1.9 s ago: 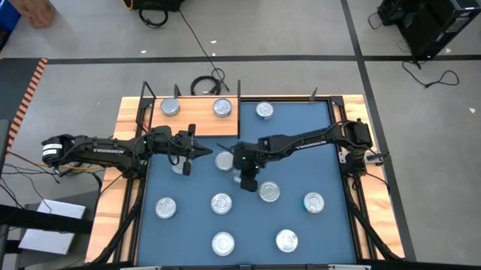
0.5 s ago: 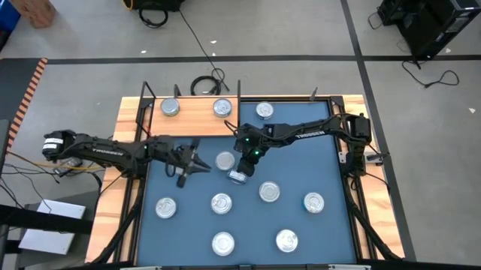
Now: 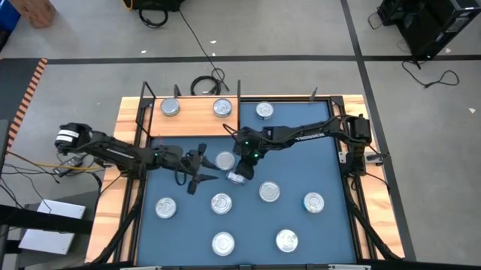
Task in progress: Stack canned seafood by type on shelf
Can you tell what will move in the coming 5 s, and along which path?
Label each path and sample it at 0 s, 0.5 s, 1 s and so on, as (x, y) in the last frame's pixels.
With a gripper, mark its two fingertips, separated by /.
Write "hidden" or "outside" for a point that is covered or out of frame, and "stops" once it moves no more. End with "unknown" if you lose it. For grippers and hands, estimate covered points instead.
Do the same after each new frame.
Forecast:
silver seafood can: (237, 177) (236, 175) (236, 175) (236, 175) (237, 175) (236, 173) (232, 167) (212, 143) (198, 121) (195, 112) (195, 109)
robot's left gripper: (221, 170)/(219, 178) (227, 167)/(225, 179) (228, 167)/(226, 180) (235, 167)/(234, 180) (237, 169)/(235, 182) (237, 173)/(235, 180) (232, 164)/(231, 171) (209, 136)/(211, 143) (195, 117)/(198, 123) (193, 109)/(196, 115) (197, 107)/(201, 116)

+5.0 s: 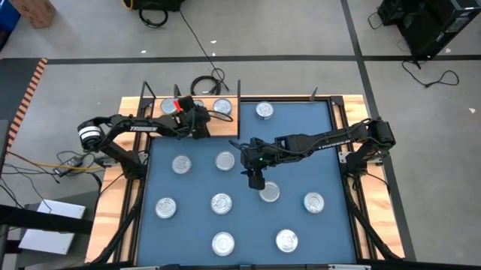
robot's left gripper: (197, 107)/(201, 116) (195, 106)/(199, 115) (194, 105)/(198, 113) (200, 128)/(201, 130) (202, 153)/(202, 154) (207, 172)/(207, 172) (205, 182)/(205, 182) (187, 177)/(187, 177) (185, 171)/(186, 176) (185, 169)/(186, 172) (188, 172)/(188, 172)
robot's right gripper: (242, 174)/(242, 164) (242, 174)/(242, 164) (242, 174)/(242, 164) (248, 175)/(247, 168) (248, 175)/(248, 175) (250, 182)/(250, 181) (251, 185)/(251, 184) (251, 182)/(251, 179) stops

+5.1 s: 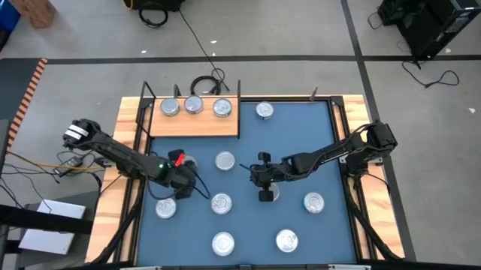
silver seafood can: (187, 165) (201, 169) (213, 175) (214, 150) (217, 132) (220, 125) (221, 121) stops
robot's left gripper: (191, 173)/(191, 173) (203, 178)/(203, 178) (212, 184)/(212, 184) (216, 160)/(216, 160) (218, 139)/(218, 139) (224, 131)/(224, 131) (225, 128)/(225, 128) (225, 128)/(225, 128) (224, 125)/(224, 129) (219, 126)/(219, 127) (217, 144)/(217, 145)

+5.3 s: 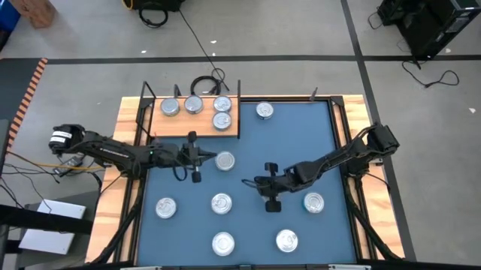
robot's right gripper: (259, 191)/(259, 190) (275, 220)/(275, 216) (280, 219)/(280, 212) (275, 206)/(274, 198) (279, 200)/(277, 193) (281, 194)/(280, 189) (270, 199)/(270, 196) (267, 199)/(267, 199) (264, 200)/(264, 199) (268, 201)/(266, 196) (271, 198)/(270, 194)

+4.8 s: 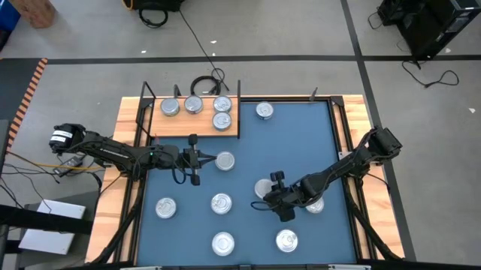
silver seafood can: (265, 188) (264, 186) (258, 190) (254, 189) (259, 182) (259, 182) (259, 181) (260, 181) hidden hidden hidden
robot's right gripper: (270, 199)/(269, 194) (270, 193)/(269, 192) (260, 197)/(260, 196) (251, 197)/(251, 197) (255, 191)/(255, 191) (262, 193)/(261, 187) (267, 190)/(266, 186) (264, 190)/(264, 189) (258, 190)/(258, 189) (255, 192)/(255, 184) (253, 186)/(253, 178)

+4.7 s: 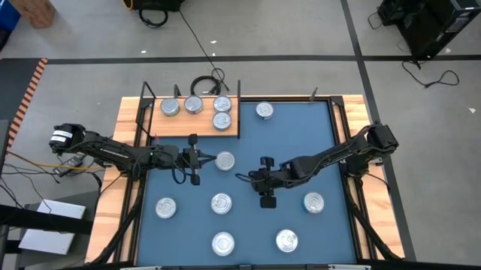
silver seafood can: hidden hidden hidden (262, 180) (261, 180) (261, 178) (260, 176) (259, 174) (257, 175) (253, 178) (245, 181)
robot's left gripper: (217, 158)/(217, 158) (217, 158)/(217, 158) (217, 158)/(217, 158) (217, 157)/(217, 158) (217, 158)/(217, 158) (218, 162)/(218, 163) (218, 164)/(218, 164) (218, 164)/(218, 164) (218, 164)/(218, 164) (218, 163)/(218, 164) (218, 168)/(217, 169)
robot's right gripper: (254, 189)/(254, 181) (253, 186)/(253, 178) (262, 192)/(262, 184) (261, 192)/(260, 184) (264, 194)/(262, 187) (262, 190)/(259, 183) (264, 187)/(262, 181) (262, 185)/(261, 182) (260, 183)/(260, 183) (251, 182)/(251, 182) (244, 182)/(244, 182)

